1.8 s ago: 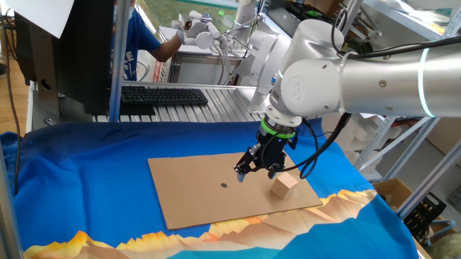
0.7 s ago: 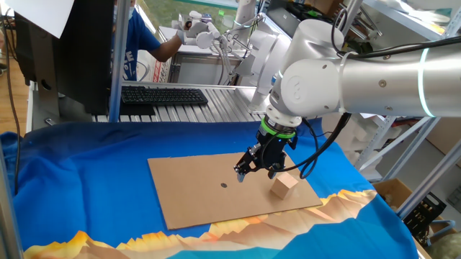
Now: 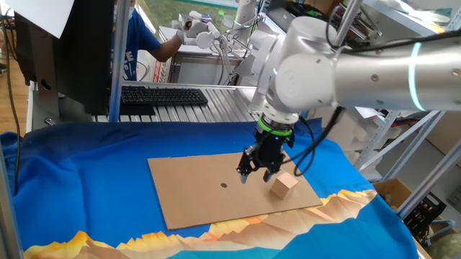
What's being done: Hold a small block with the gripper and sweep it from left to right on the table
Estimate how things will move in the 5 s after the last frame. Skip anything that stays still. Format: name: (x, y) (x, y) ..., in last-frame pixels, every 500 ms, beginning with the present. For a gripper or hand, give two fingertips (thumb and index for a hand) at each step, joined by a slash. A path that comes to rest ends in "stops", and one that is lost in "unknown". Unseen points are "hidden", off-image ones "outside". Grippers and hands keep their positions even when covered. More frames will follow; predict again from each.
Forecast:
gloved human hand: (189, 30)/(186, 22) (189, 30)/(186, 22) (189, 30)/(186, 22) (189, 30)/(186, 22) (191, 29)/(188, 21) (196, 28)/(193, 20) (202, 28)/(200, 21) (206, 27)/(203, 20) (208, 28)/(205, 21) (208, 28)/(205, 21) (190, 23)/(187, 16)
gripper: (240, 186)/(259, 184) (247, 187)/(253, 186) (250, 186)/(250, 186) (250, 186)/(250, 186) (250, 185)/(250, 185) (256, 176)/(256, 176) (268, 174)/(268, 174) (274, 169)/(274, 169) (279, 165)/(279, 165) stops

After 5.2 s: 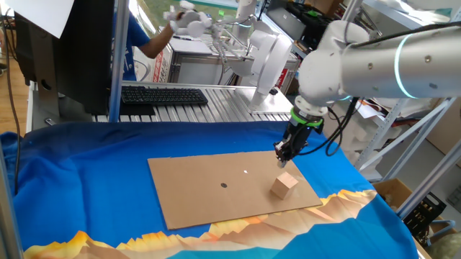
gloved human hand: (181, 22)/(179, 14) (169, 27)/(166, 19) (169, 27)/(166, 19) (170, 27)/(167, 19) (175, 26)/(172, 18) (180, 26)/(177, 18) (185, 24)/(182, 17) (188, 17)/(185, 10) (191, 9)/(189, 3) stops
gripper: (278, 167)/(278, 167) (279, 167)/(279, 167) (278, 167)/(278, 167) (280, 165)/(280, 165) (287, 159)/(287, 159) (290, 153)/(290, 153) stops

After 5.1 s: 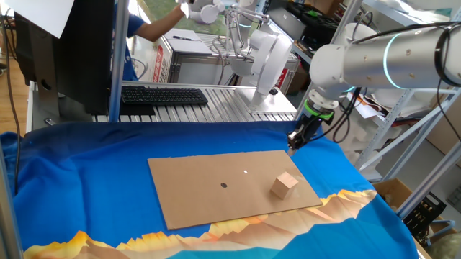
gloved human hand: (192, 6)/(189, 1) (190, 9)/(188, 3) (188, 13)/(186, 6) (187, 17)/(184, 9) (188, 18)/(185, 10) (189, 20)/(186, 12) (189, 21)/(187, 13) (189, 21)/(186, 13) (189, 22)/(186, 14) (189, 24)/(186, 16) (189, 27)/(186, 19)
gripper: (289, 152)/(289, 152) (280, 155)/(280, 155) (279, 157)/(279, 157) (278, 162)/(278, 162) (279, 164)/(279, 164) (280, 168)/(280, 168) (280, 168)/(282, 168) (276, 170)/(287, 166) (272, 170)/(292, 163) (272, 174)/(292, 168) (270, 175)/(291, 169)

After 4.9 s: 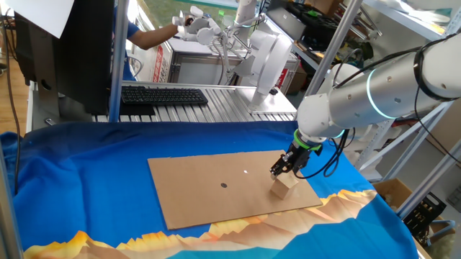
gripper: (270, 175)/(291, 169) (269, 177)/(290, 171) (269, 178)/(289, 171) (270, 179)/(287, 174) stops

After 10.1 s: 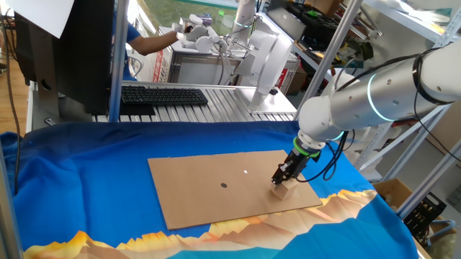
wooden block: (285, 187) (284, 187) (283, 187) (283, 187) (281, 187) (278, 187) (276, 187) (274, 187) (271, 187) (267, 188) (264, 188)
gloved human hand: (189, 35)/(185, 27) (188, 35)/(185, 27) (188, 35)/(185, 27) (187, 35)/(184, 27) (185, 35)/(182, 27) (183, 35)/(180, 27) (181, 34)/(178, 26) (179, 33)/(176, 25) (177, 33)/(174, 25) (174, 34)/(171, 26) (172, 34)/(169, 26)
gripper: (272, 184)/(283, 179) (271, 183)/(282, 179) (271, 183)/(282, 179) (270, 182)/(281, 179) (267, 182)/(279, 180) (264, 182)/(277, 180) (262, 182)/(275, 180) (259, 182)/(272, 180) (257, 182)/(270, 181) (255, 183)/(269, 181) (252, 183)/(265, 182)

